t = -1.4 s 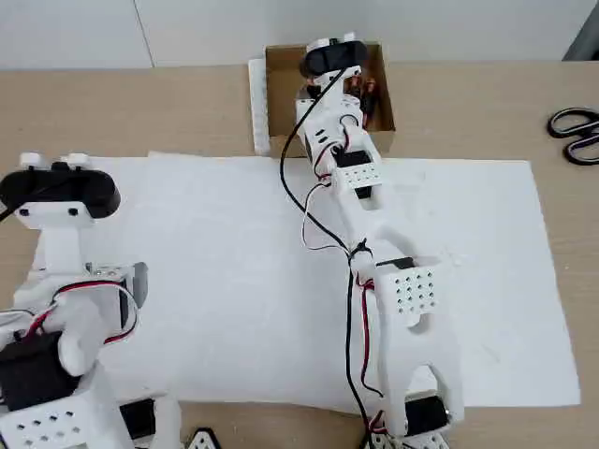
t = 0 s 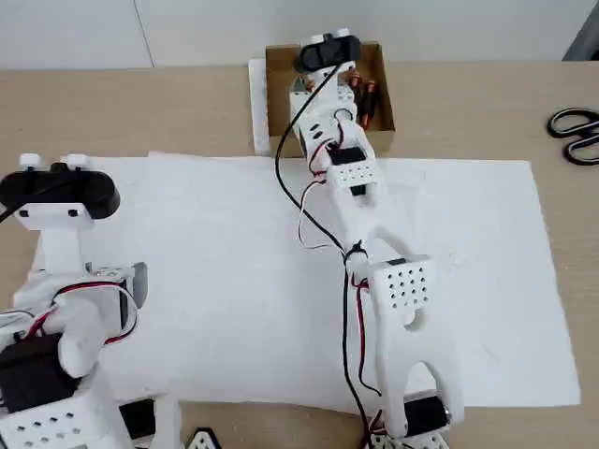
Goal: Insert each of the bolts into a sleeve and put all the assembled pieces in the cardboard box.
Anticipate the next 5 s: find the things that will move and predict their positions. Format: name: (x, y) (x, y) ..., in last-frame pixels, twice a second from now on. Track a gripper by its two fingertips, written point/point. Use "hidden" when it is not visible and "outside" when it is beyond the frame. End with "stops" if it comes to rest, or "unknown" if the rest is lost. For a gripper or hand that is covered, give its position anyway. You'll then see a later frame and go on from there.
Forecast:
left gripper: (101, 273)/(142, 265) (77, 282)/(130, 272) (53, 290)/(118, 280) (54, 322)/(123, 311) (58, 332)/(126, 318) (52, 304)/(111, 281) (94, 270)/(146, 253) (149, 237)/(195, 230) (167, 246)/(209, 240) (171, 254)/(212, 248) (175, 261)/(215, 256)
right gripper: (299, 80)/(329, 84) (318, 70)/(353, 72) (337, 60)/(376, 59) (358, 29)/(408, 29) (485, 4)/(555, 4) (486, 73)/(555, 76) (441, 132)/(499, 137) (392, 184)/(439, 189) (383, 217)/(427, 223) (387, 213)/(430, 222) (383, 224)/(426, 230)

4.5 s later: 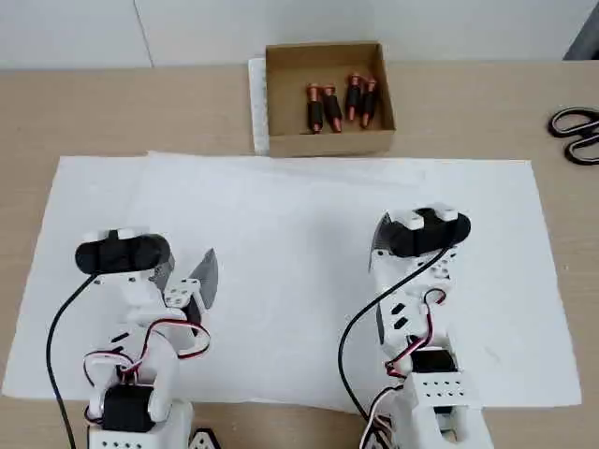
left gripper: (171, 254)/(212, 248) (175, 261)/(215, 256) (177, 266)/(217, 261) stops
right gripper: (387, 213)/(430, 222) (383, 224)/(426, 230) (381, 230)/(424, 236) stops

